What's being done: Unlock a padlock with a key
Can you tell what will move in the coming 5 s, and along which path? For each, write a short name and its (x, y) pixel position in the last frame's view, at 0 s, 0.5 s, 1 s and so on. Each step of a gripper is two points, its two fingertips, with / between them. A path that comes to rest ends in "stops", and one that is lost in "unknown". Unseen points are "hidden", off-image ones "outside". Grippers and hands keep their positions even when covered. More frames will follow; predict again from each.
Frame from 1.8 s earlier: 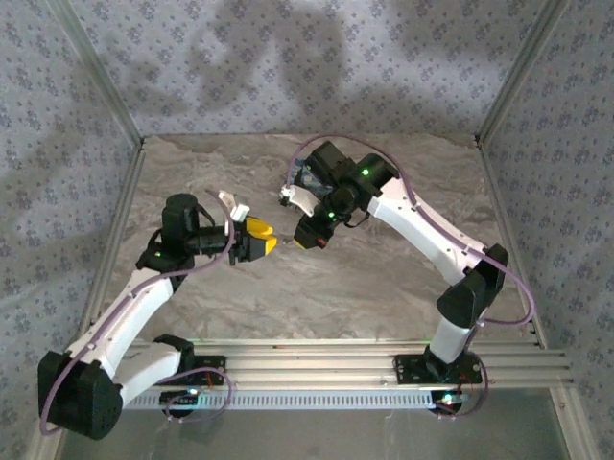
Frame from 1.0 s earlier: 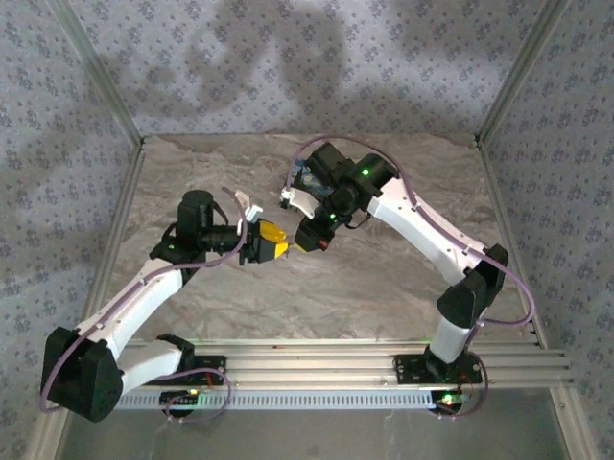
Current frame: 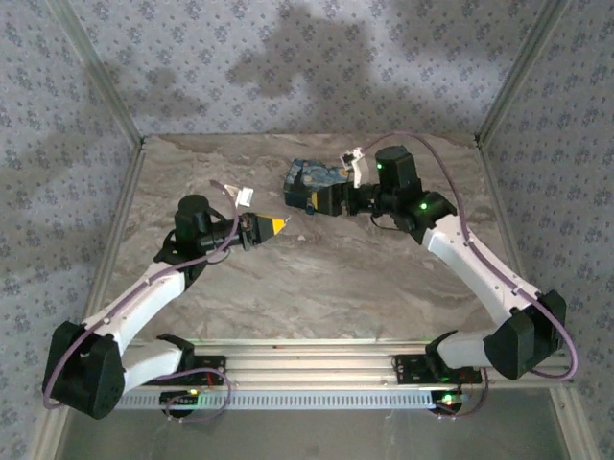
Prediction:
robot's left gripper: (282, 222)/(283, 222) (284, 212)/(284, 212) (284, 211)/(284, 211) (282, 209)/(283, 209) (273, 212)/(276, 216) (280, 215)/(281, 221) (285, 217)/(286, 218) stops
robot's right gripper: (313, 198)/(327, 194) (290, 197)/(301, 196) (283, 200)/(288, 200) (283, 201)/(283, 201) (283, 199)/(283, 199) (281, 210)/(281, 210) (280, 208)/(280, 208) stops

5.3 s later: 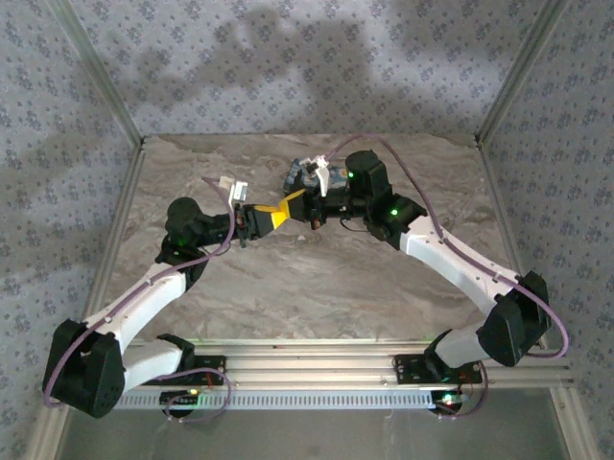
small silver key: (286, 216) (279, 220) (272, 224) (266, 232) hidden hidden hidden (281, 254) (293, 252) (286, 253) (272, 258)
blue patterned box: (316, 186) (316, 186) (316, 186) (316, 186) (317, 185) (317, 183) (317, 189) (317, 206) (311, 214) (309, 212) (311, 207)
small blue padlock: hidden hidden hidden hidden hidden hidden hidden (313, 229) (306, 234) (298, 232) hidden
robot's left gripper: (284, 214)/(285, 214) (285, 219)/(285, 219) (272, 226)/(272, 226) (261, 240)/(261, 240) (260, 243)/(260, 243) (260, 247)/(260, 247) (263, 252)/(263, 252) (277, 255)/(277, 255) (291, 252)/(291, 252) (288, 250)/(288, 251) (267, 260)/(268, 260)
robot's right gripper: (281, 205)/(281, 205) (286, 196)/(296, 190) (308, 212)/(325, 213) (300, 210)/(317, 212) (305, 206)/(320, 207) (308, 208)/(320, 208) (312, 213)/(316, 213) (320, 227)/(323, 227) (310, 234)/(312, 235) (313, 225)/(314, 225) (293, 236)/(309, 235)

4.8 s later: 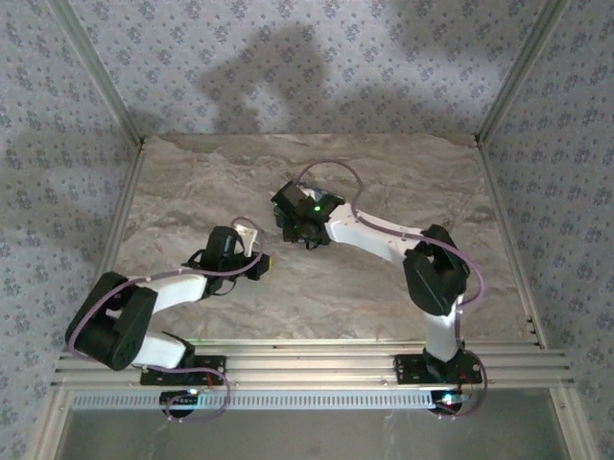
small silver key: (272, 258) hidden hidden hidden hidden hidden (289, 256) (296, 253) (298, 244) (300, 240) (301, 239)
blue patterned box: (311, 210) (311, 203) (311, 199) (310, 198) (310, 197) (311, 202) (311, 212) stops
robot's left gripper: (270, 259)/(271, 259) (267, 262)/(267, 262) (269, 263)/(269, 263) (270, 263)/(271, 263) (271, 264)/(271, 264) (274, 261)/(274, 261) (286, 259)/(287, 259) (293, 256)/(294, 256) (296, 247)/(297, 247) (298, 243)/(298, 243) (299, 241)/(299, 241)
robot's right gripper: (293, 230)/(307, 230) (298, 234)/(315, 234) (300, 221)/(315, 222) (300, 224)/(314, 225) (307, 222)/(313, 222) (305, 222)/(311, 223) (304, 231)/(310, 232) stops

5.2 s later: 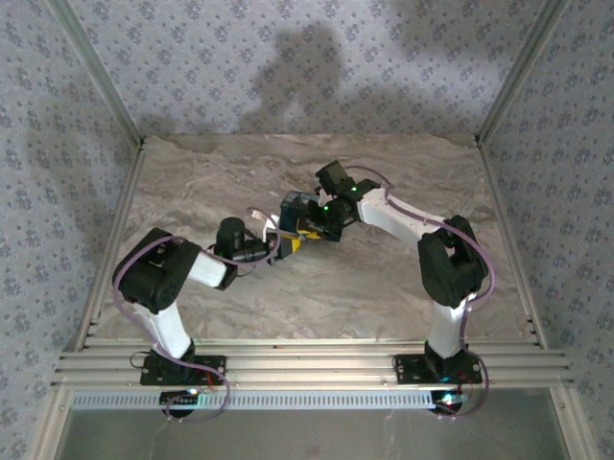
robot's left gripper: (299, 240)/(299, 241) (301, 239)/(301, 239) (301, 239)/(302, 239) (299, 238)/(300, 238) (299, 234)/(299, 234) (299, 240)/(299, 240) (301, 241)/(301, 241) (305, 242)/(305, 242) (308, 237)/(308, 237) (307, 234)/(307, 234) (304, 228)/(304, 228)

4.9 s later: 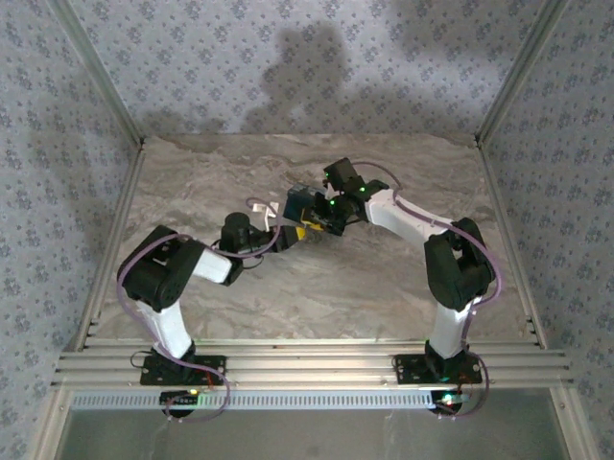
small silver key: (305, 230) (300, 231) (297, 229) (300, 232) (294, 238) (291, 237) (289, 236) (289, 235) (290, 234) (292, 232) (297, 250)
blue patterned box: (317, 209) (311, 212) (309, 211) (307, 211) (303, 215) (303, 216) (303, 216) (303, 216) (303, 216) (303, 215) (310, 219)
small blue padlock: (310, 229) (305, 232) (303, 231) (304, 232) (300, 237) (299, 237) (299, 237) (299, 236) (299, 236) (299, 236) (303, 248)
robot's left gripper: (305, 229)/(305, 229) (300, 232)/(300, 232) (297, 230)/(297, 230) (300, 232)/(300, 232) (291, 237)/(292, 237) (288, 237)/(288, 237) (287, 236)/(287, 236) (287, 236)/(287, 236) (288, 234)/(289, 234) (290, 231)/(290, 231) (296, 252)/(296, 252)
robot's right gripper: (304, 222)/(308, 224) (300, 225)/(305, 226) (297, 223)/(301, 225) (294, 224)/(298, 227) (292, 228)/(296, 230) (292, 229)/(296, 231) (293, 229)/(296, 231) (292, 229)/(296, 232) (291, 228)/(295, 230) (291, 227)/(294, 230) (294, 245)/(303, 250)

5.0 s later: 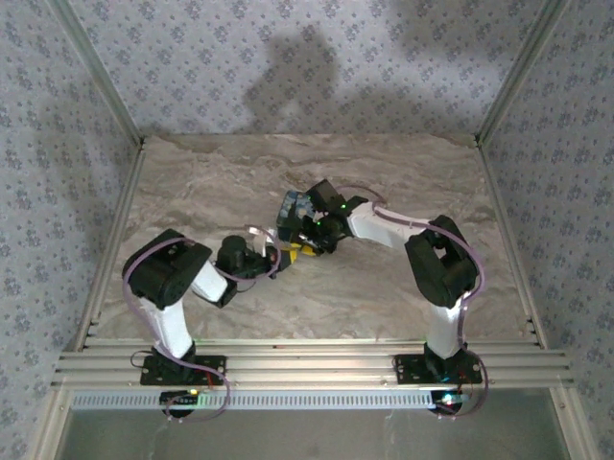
robot's left gripper: (296, 252)/(296, 252) (298, 257)/(298, 257) (298, 258)/(299, 258) (298, 259)/(298, 259) (298, 258)/(298, 258) (305, 260)/(305, 261) (306, 261)/(306, 261) (301, 258)/(301, 258) (297, 260)/(297, 260) stops
robot's right gripper: (294, 245)/(303, 249) (304, 250)/(319, 258) (296, 250)/(310, 257) (299, 249)/(311, 255) (300, 245)/(304, 247) (306, 248)/(310, 250) (298, 244)/(313, 253) (306, 250)/(322, 260) (307, 253)/(323, 262) (302, 254)/(314, 260) (298, 252)/(313, 260)

